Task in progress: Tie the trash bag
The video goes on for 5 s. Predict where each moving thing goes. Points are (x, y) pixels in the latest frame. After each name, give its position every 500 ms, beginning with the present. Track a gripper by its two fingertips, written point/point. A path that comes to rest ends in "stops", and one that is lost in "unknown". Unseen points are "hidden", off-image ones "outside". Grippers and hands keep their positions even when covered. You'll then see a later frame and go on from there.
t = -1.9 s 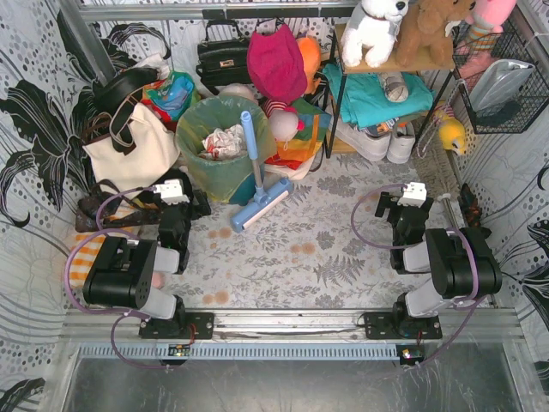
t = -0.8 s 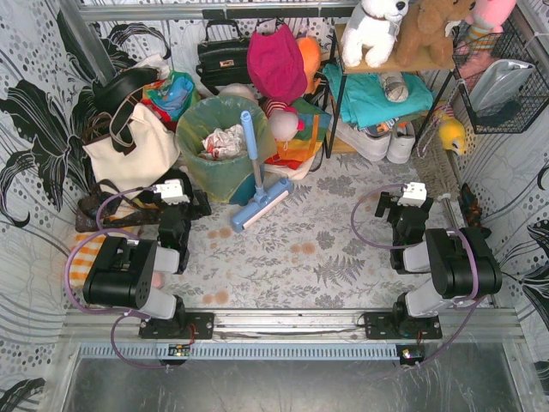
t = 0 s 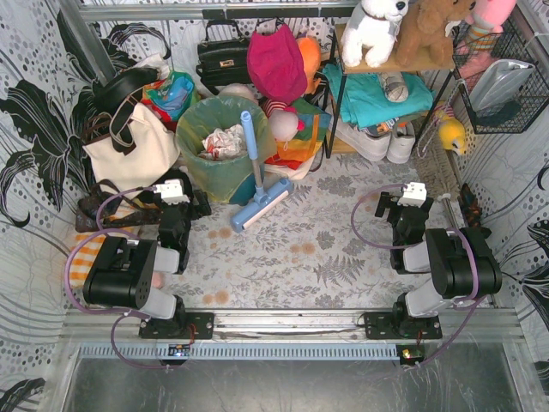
blue sponge mop: (258, 182) (258, 182) (258, 182) (258, 182) (258, 182) (258, 182) (258, 182) (258, 182) (259, 181) (276, 171) (354, 143)
robot's left gripper: (175, 193)/(202, 190) (175, 194)/(203, 191) (182, 193)/(211, 193) (172, 184)/(203, 181) (165, 185)/(197, 180) (160, 187)/(192, 181) stops
robot's right gripper: (386, 196)/(414, 200) (386, 200)/(415, 204) (382, 195)/(412, 196) (359, 184)/(386, 176) (321, 154)/(344, 137) (286, 139)/(304, 116) (248, 149)/(262, 122) (244, 145)/(255, 127) (245, 140)/(249, 132) (259, 134)/(263, 129) (358, 100)/(364, 97)

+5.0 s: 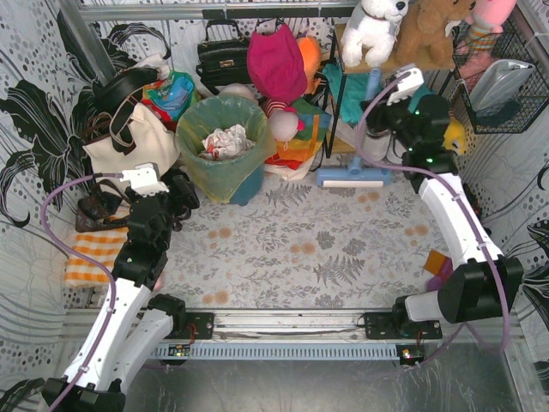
blue sponge mop: (359, 142) (385, 139) (390, 140) stops
teal trash bin: (226, 151) (226, 151) (226, 151) (226, 151) (226, 151) (226, 151) (226, 151) (226, 151) (226, 152) (232, 155) (250, 169)
yellow trash bag with crumpled paper: (226, 148) (226, 148) (226, 148) (226, 148) (226, 148) (226, 148) (226, 148) (226, 148) (226, 148) (231, 152) (249, 165)
robot's left gripper: (159, 188)/(191, 182) (159, 188)/(191, 182) (158, 188)/(190, 182) (157, 188)/(190, 182) (164, 190)/(195, 182) (165, 169)/(195, 155) (182, 172)/(195, 155) (190, 169)/(198, 155) (193, 164)/(198, 156) (194, 161)/(196, 157) (208, 166)/(210, 163)
robot's right gripper: (363, 99)/(369, 97) (397, 95)/(403, 93) (397, 96)/(406, 92) (400, 90)/(425, 81) (409, 87)/(434, 85) (331, 114)/(344, 116) (293, 96)/(302, 96) (263, 96)/(271, 95) (255, 109)/(258, 109) (261, 111)/(262, 111) (291, 142)/(292, 142)

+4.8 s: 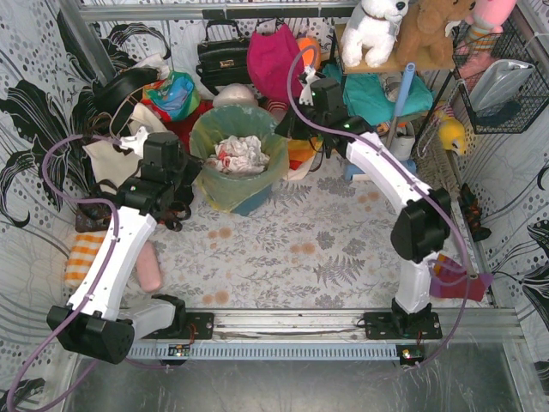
teal trash bin: (240, 161) (268, 185) (283, 204) (284, 210) (287, 221) (287, 224) (287, 224) (288, 224) (291, 223) (289, 217) (280, 217)
yellow trash bag with crumpled paper: (238, 157) (267, 181) (283, 200) (284, 202) (287, 217) (287, 221) (287, 221) (288, 221) (291, 220) (289, 216) (280, 217)
robot's left gripper: (200, 162)/(202, 159) (230, 181)/(232, 179) (235, 197)/(238, 196) (234, 194)/(242, 192) (234, 192)/(242, 189) (224, 203)/(232, 200) (226, 233)/(236, 227) (236, 236)/(246, 229) (250, 241)/(256, 238) (243, 224)/(247, 223) (228, 218)/(232, 217)
robot's right gripper: (277, 127)/(278, 127) (317, 176)/(318, 177) (322, 201)/(324, 201) (314, 201)/(330, 203) (322, 191)/(338, 191) (322, 190)/(337, 188) (312, 169)/(325, 165) (315, 176)/(326, 172) (321, 181)/(325, 179) (331, 191)/(332, 191) (324, 210)/(324, 210)

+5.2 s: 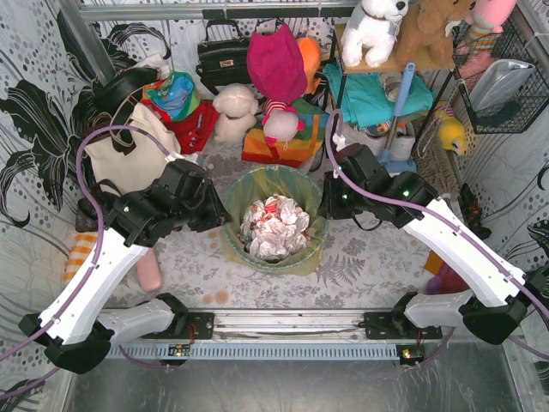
robot's left gripper: (225, 222)/(232, 220) (225, 221)/(238, 217) (216, 225)/(234, 219) (197, 225)/(217, 216) (185, 246)/(203, 234) (193, 253)/(209, 240) (204, 251)/(219, 240) (207, 251)/(222, 241) (214, 262)/(227, 252) (223, 264)/(231, 258) (228, 260)/(228, 260)
robot's right gripper: (319, 212)/(322, 211) (305, 208)/(319, 206) (310, 189)/(329, 187) (356, 196)/(375, 198) (332, 245)/(348, 249) (310, 248)/(321, 251) (317, 251)/(325, 254) (315, 247)/(322, 248) (313, 247)/(320, 248) (310, 244)/(315, 245) (311, 247)/(311, 247)

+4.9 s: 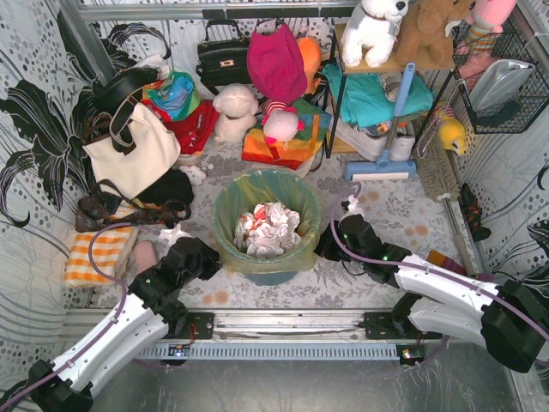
teal trash bin: (268, 227) (268, 230) (269, 235) (269, 238) (269, 238) (269, 231) (269, 227) (270, 228) (280, 220) stops
yellow trash bag with crumpled paper: (267, 223) (269, 226) (270, 230) (270, 231) (268, 229) (269, 220) (269, 216) (271, 217) (280, 208) (281, 206) (283, 212)
robot's left gripper: (227, 260)/(228, 259) (222, 255)/(222, 255) (209, 247)/(209, 247) (204, 235)/(204, 235) (206, 230)/(206, 230) (213, 214)/(213, 214) (223, 211)/(223, 211) (220, 220)/(220, 220) (236, 207)/(236, 207) (242, 197)/(242, 197) (244, 201)/(244, 201)
robot's right gripper: (310, 246)/(311, 246) (318, 246)/(318, 246) (332, 240)/(332, 240) (335, 223)/(335, 223) (325, 211)/(325, 211) (316, 192)/(316, 192) (318, 191)/(318, 191) (320, 204)/(320, 204) (314, 177)/(314, 177) (321, 182)/(321, 182) (330, 204)/(330, 204)

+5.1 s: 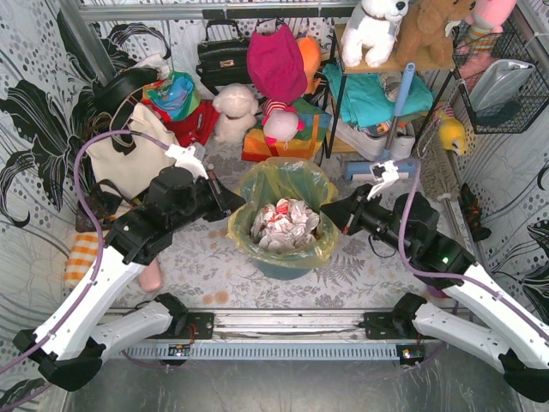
teal trash bin: (283, 221) (278, 222) (286, 227) (289, 232) (289, 235) (289, 237) stops
yellow trash bag with crumpled paper: (284, 214) (276, 211) (286, 215) (289, 222) (288, 225) (288, 224) (290, 222) (290, 220) (289, 213) (290, 212) (292, 210)
robot's left gripper: (244, 201)/(244, 201) (244, 202)/(244, 202) (240, 217)/(240, 217) (241, 223)/(241, 223) (242, 227)/(242, 227) (242, 201)/(242, 201) (238, 185)/(238, 185) (236, 169)/(236, 169) (239, 132)/(239, 132) (242, 143)/(242, 143) (236, 147)/(246, 149)
robot's right gripper: (320, 206)/(320, 206) (296, 185)/(296, 185) (306, 200)/(306, 200) (318, 214)/(318, 214) (298, 200)/(298, 200) (300, 173)/(300, 173) (313, 161)/(313, 161) (322, 155)/(322, 155) (306, 129)/(306, 129) (315, 131)/(315, 131) (318, 154)/(326, 151)

